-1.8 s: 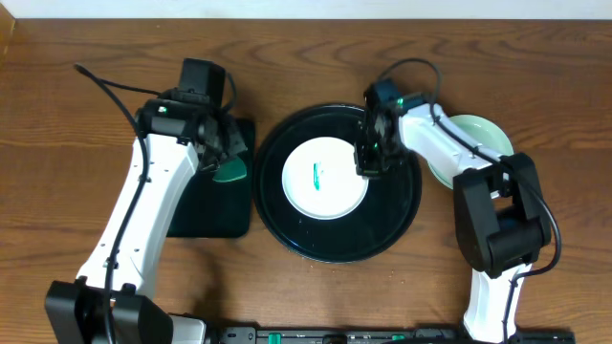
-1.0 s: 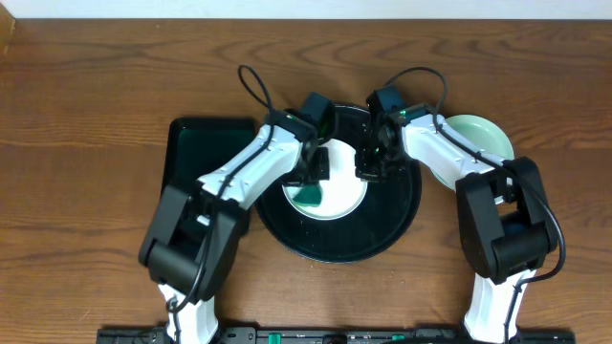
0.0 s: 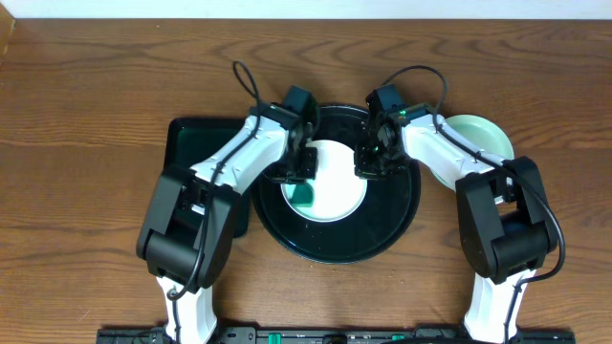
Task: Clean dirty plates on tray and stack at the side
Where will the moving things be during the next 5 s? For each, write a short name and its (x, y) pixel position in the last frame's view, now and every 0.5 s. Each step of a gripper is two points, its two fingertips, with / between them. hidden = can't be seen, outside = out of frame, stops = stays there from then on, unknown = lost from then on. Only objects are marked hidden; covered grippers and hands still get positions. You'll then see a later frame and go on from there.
white plate: (324, 181) (321, 178) (318, 175) (318, 175) (318, 178) (318, 177) (320, 175) (325, 172) (329, 169) (347, 147) (341, 153)
green sponge: (301, 192) (307, 195) (314, 198) (323, 183) (305, 197) (303, 188) (297, 173) (258, 161) (218, 149) (204, 144) (204, 144)
robot's left gripper: (303, 180)/(305, 180) (310, 173)/(313, 173) (323, 185)/(326, 185) (321, 166)/(323, 166) (292, 188)/(294, 188) (319, 186)/(321, 186) (296, 161)/(298, 161) (281, 131)/(284, 131) (199, 121)/(202, 120) stops
robot's right gripper: (362, 176)/(362, 176) (358, 175)/(358, 175) (358, 175)/(358, 175) (358, 175)/(358, 175) (357, 174)/(357, 174) (356, 176)/(356, 176) (357, 177)/(357, 177) (357, 176)/(357, 176) (363, 171)/(363, 171) (381, 145)/(381, 145) (364, 147)/(364, 147)

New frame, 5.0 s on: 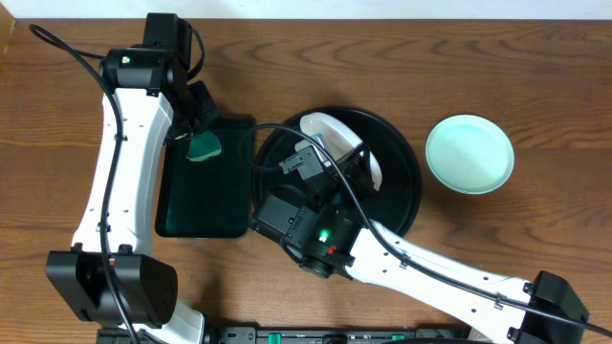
white plate: (341, 153) (338, 168) (413, 122) (477, 149) (469, 153) stops
green sponge: (204, 144) (204, 144) (204, 143) (204, 143) (203, 147) (197, 176) (210, 200) (212, 187) stops
robot's left gripper: (196, 124)/(199, 123) (196, 124)/(199, 123) (196, 123)/(199, 122) (196, 123)/(199, 122) (197, 125)/(200, 124) (195, 157)/(198, 157) (193, 187)/(224, 182) (181, 155)/(217, 147) stops
robot's right gripper: (364, 147)/(364, 147) (370, 157)/(370, 157) (457, 124)/(457, 124) (518, 170)/(518, 170) (494, 156)/(517, 175) (435, 117)/(480, 133) (428, 121)/(475, 133) (439, 109)/(495, 112) (473, 159)/(539, 159) (492, 178)/(564, 179) (489, 150)/(556, 153)

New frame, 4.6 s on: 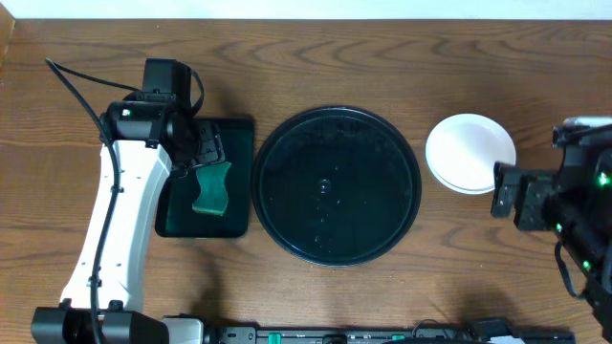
robot's left gripper: (180, 155)/(217, 147) (181, 155)/(217, 147) (181, 155)/(217, 147) (181, 155)/(217, 147) (181, 155)/(217, 147) (179, 153)/(216, 145) (164, 152)/(205, 148) (160, 195)/(199, 190) stops
robot's right gripper: (497, 164)/(570, 165) (486, 162)/(551, 166) (453, 195)/(508, 193) (447, 197)/(501, 192) stops

